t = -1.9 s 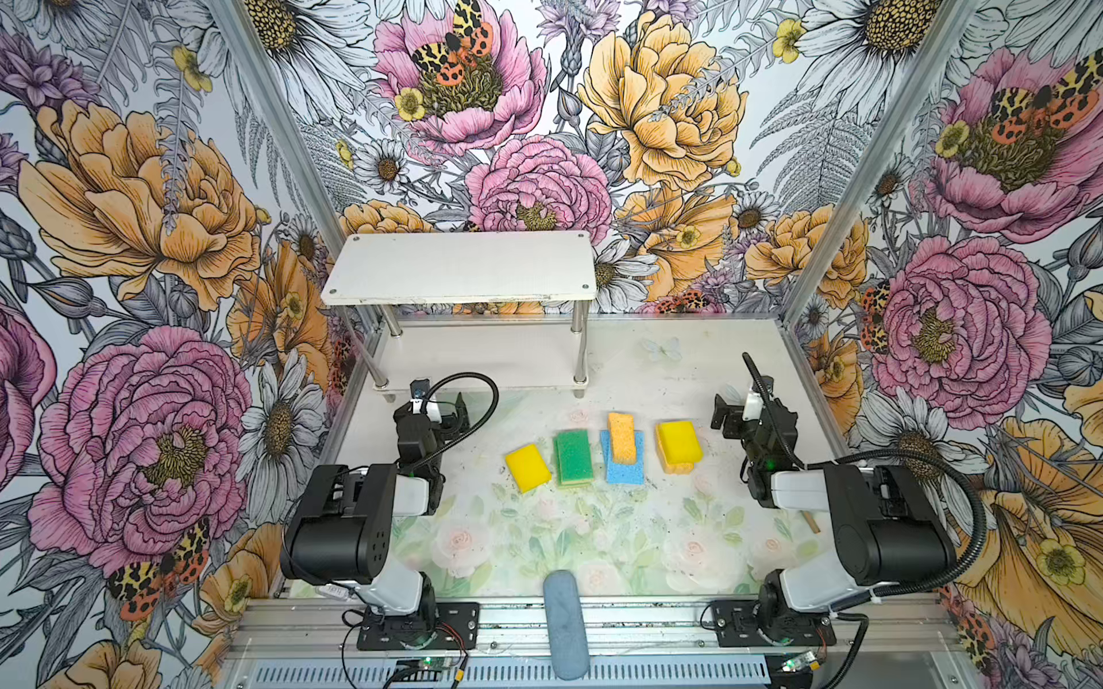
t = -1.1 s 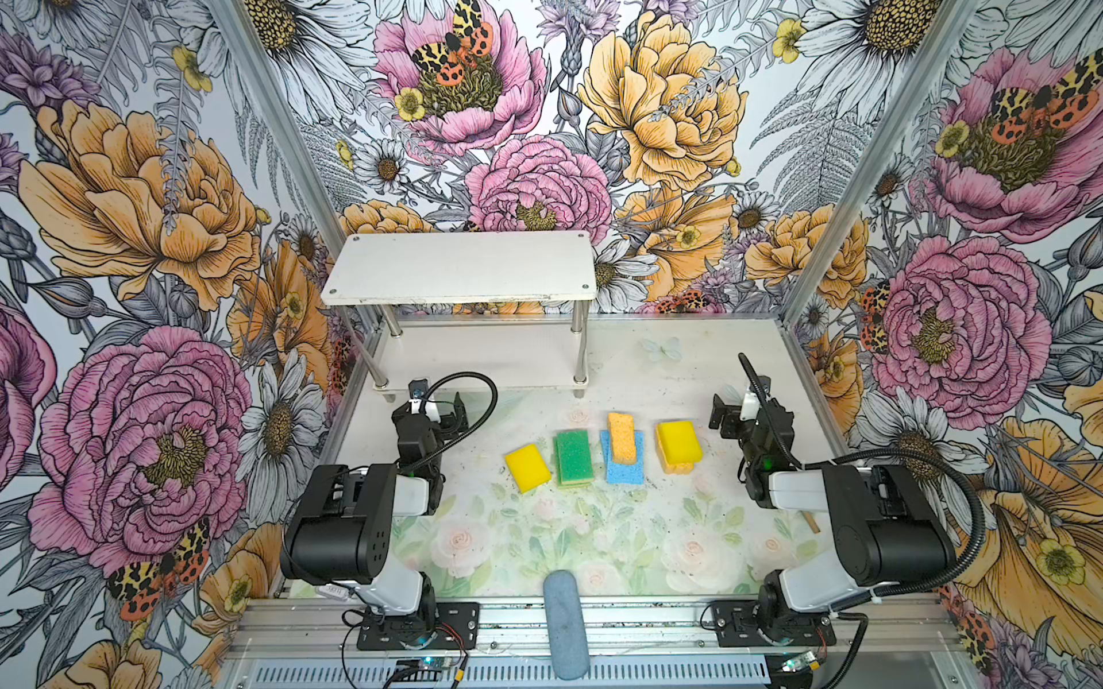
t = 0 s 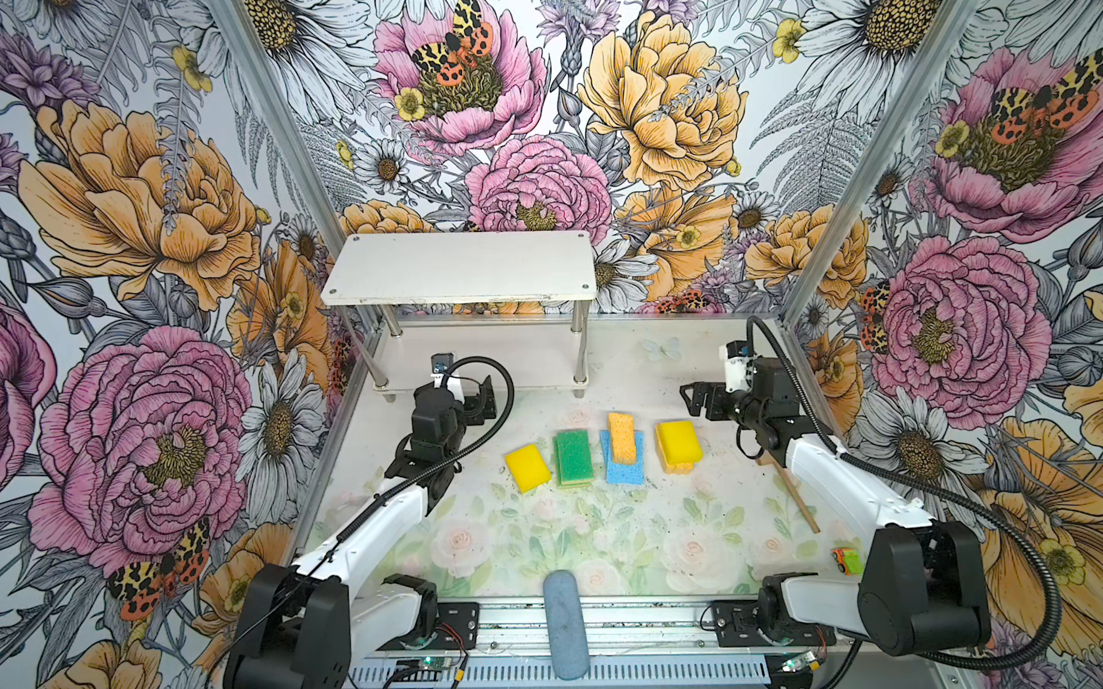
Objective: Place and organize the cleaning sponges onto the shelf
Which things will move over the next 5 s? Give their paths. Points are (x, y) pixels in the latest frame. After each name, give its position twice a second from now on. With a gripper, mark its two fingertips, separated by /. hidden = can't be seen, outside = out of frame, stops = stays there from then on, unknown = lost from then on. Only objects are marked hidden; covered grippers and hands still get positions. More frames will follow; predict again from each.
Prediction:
robot's left gripper: (443, 379)/(488, 378) (458, 412)/(501, 403) (469, 450)/(506, 429) (493, 466)/(529, 441) (505, 478)/(543, 456) (508, 480)/(546, 458) (501, 482)/(539, 462) (488, 476)/(531, 464) (494, 479)/(537, 466) (495, 485)/(537, 473) (497, 485)/(532, 475)
robot's right gripper: (682, 388)/(720, 388) (671, 420)/(709, 422) stops

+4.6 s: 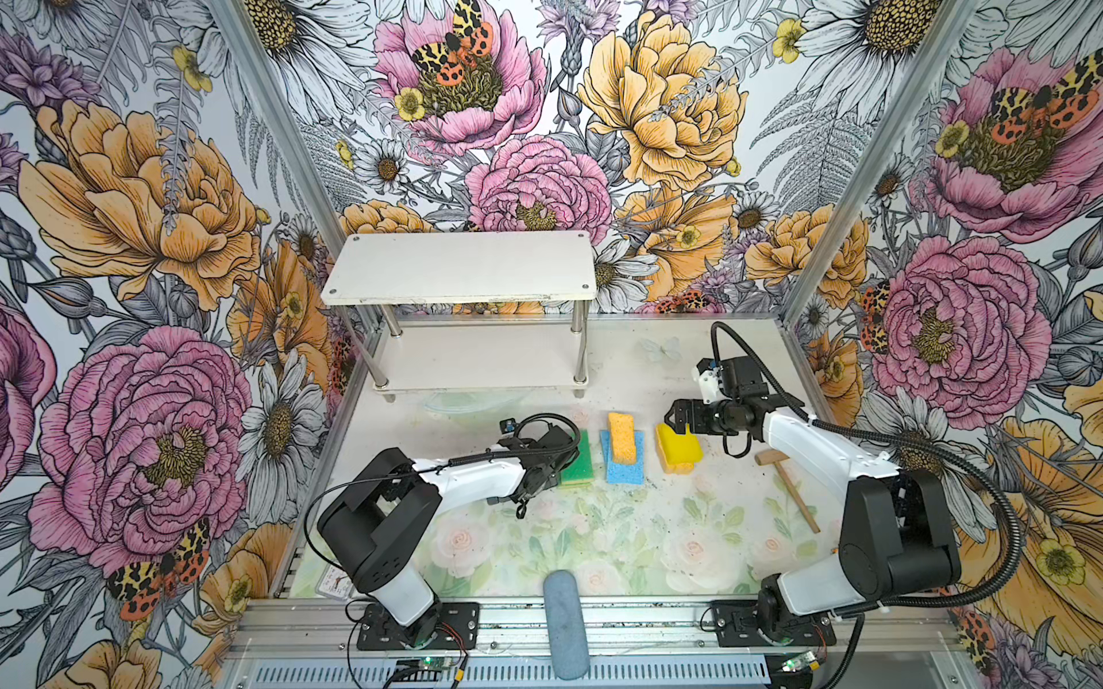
yellow sponge: hidden hidden hidden (519, 425) (516, 394) (531, 366) (543, 360) (541, 357) hidden hidden hidden
robot's left gripper: (496, 485)/(537, 473) (498, 485)/(532, 475) (506, 482)/(527, 475) (510, 462)/(529, 459) (512, 412)/(530, 410) (528, 376)/(547, 375) (540, 374)/(557, 374) stops

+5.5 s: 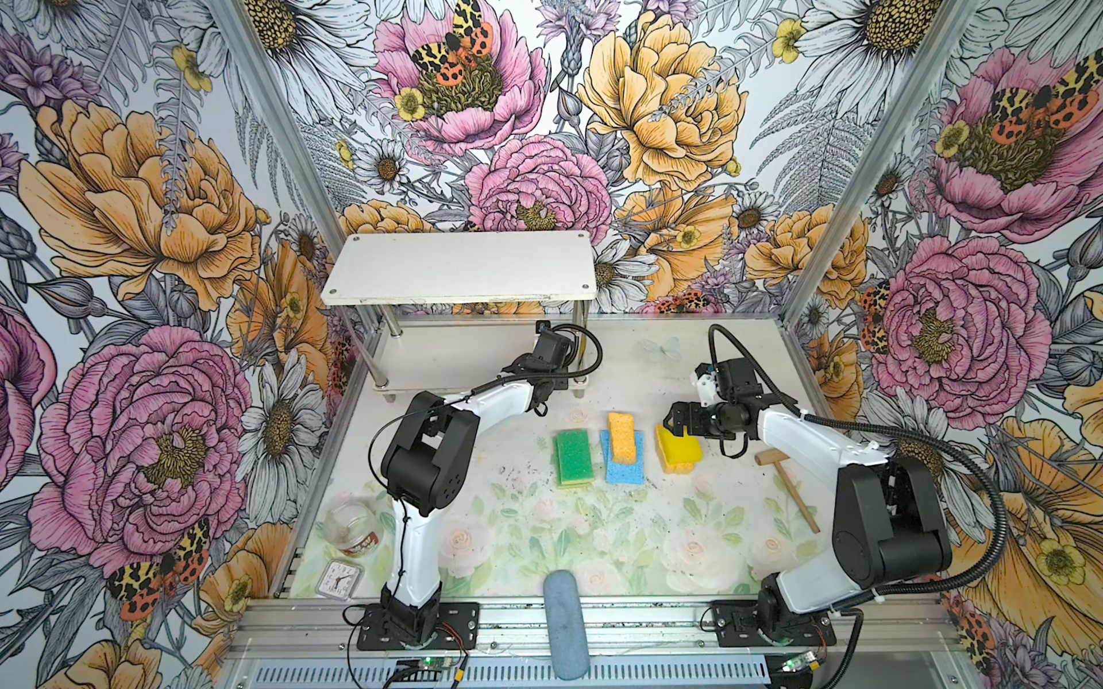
robot's left gripper: (538, 368)/(559, 368) (535, 368)/(561, 367) (532, 365)/(561, 364) (533, 365)/(564, 364) (530, 367)/(562, 365) (528, 364)/(561, 362) (532, 363)/(565, 362) (533, 363)/(565, 361) (530, 366)/(564, 364) (535, 364)/(576, 364) (544, 373)/(587, 372)
robot's right gripper: (665, 423)/(701, 427) (665, 423)/(701, 427) (665, 423)/(701, 427) (665, 422)/(701, 426) (665, 419)/(700, 422) (664, 421)/(699, 424) (664, 421)/(700, 425) (665, 421)/(700, 424) (666, 420)/(702, 425) (684, 412)/(722, 421) (714, 431)/(757, 444)

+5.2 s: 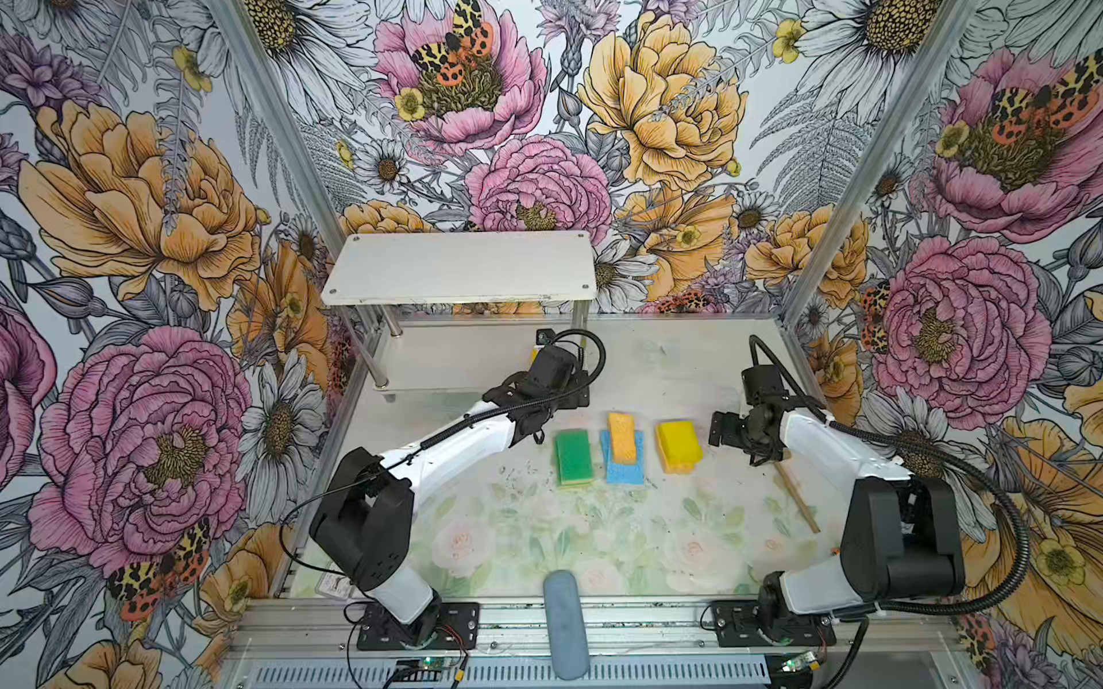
yellow sponge: (679, 441) (674, 443) (663, 440) (647, 436) (630, 434) (617, 434) (617, 434) (617, 434) (617, 434) hidden hidden
orange sponge: (676, 450) (670, 451) (660, 448) (646, 444) (631, 441) (622, 439) stops
orange sponge: (622, 438) (622, 438) (619, 438) (610, 438) (597, 438) (588, 438) stops
blue sponge: (622, 456) (622, 456) (620, 456) (613, 456) (602, 457) stops
robot's left gripper: (540, 381)/(583, 380) (537, 391)/(580, 388) (535, 392)/(578, 389) (533, 396)/(575, 393) (530, 396)/(573, 392) (526, 401)/(569, 395) (543, 401)/(586, 394) (602, 407)/(646, 404) (609, 427)/(653, 423) stops
robot's right gripper: (713, 438)/(756, 449) (696, 451)/(738, 456) (682, 447)/(723, 450) (669, 442)/(707, 443) (648, 437)/(685, 435) (634, 437)/(671, 433) (643, 430)/(680, 427) (669, 418)/(706, 419) (678, 419)/(714, 422) stops

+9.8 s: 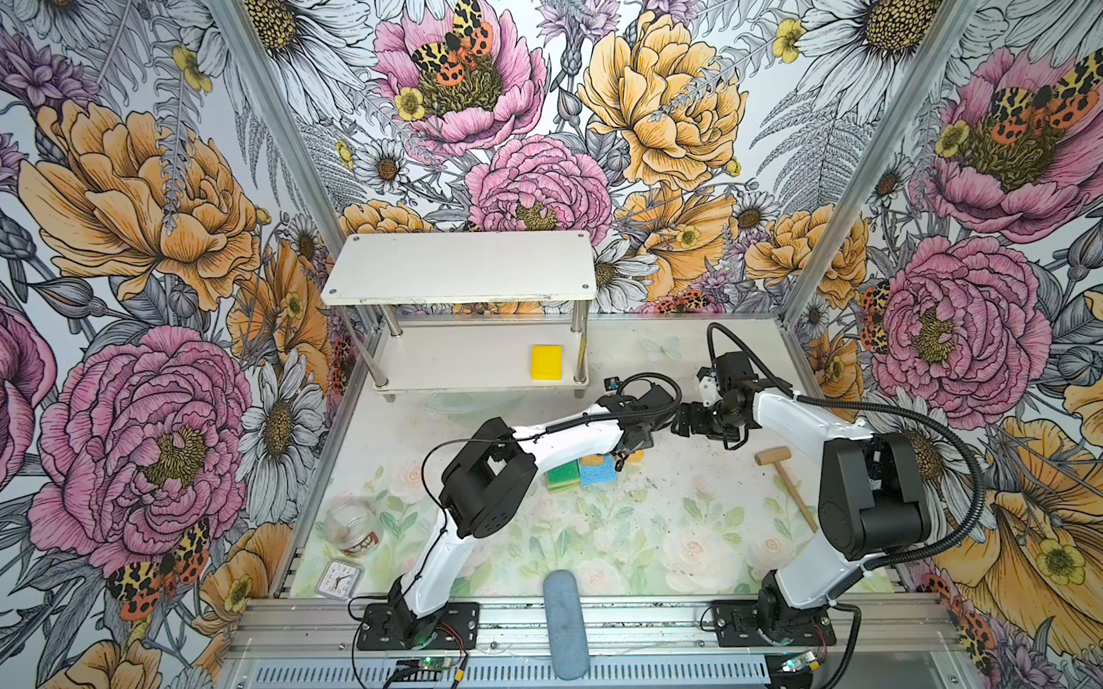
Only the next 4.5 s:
robot's left gripper: (606, 439)/(636, 434) (610, 440)/(634, 436) (609, 435)/(633, 432) (601, 414)/(628, 414) (559, 411)/(587, 411) (515, 413)/(542, 410) (508, 410)/(535, 407) (506, 408)/(532, 404) (490, 400)/(516, 396) (495, 380)/(520, 377)
robot's right gripper: (674, 430)/(708, 434) (673, 429)/(707, 433) (673, 429)/(706, 433) (672, 430)/(705, 434) (671, 428)/(703, 434) (670, 413)/(701, 421) (666, 410)/(698, 418) (659, 401)/(689, 410) stops

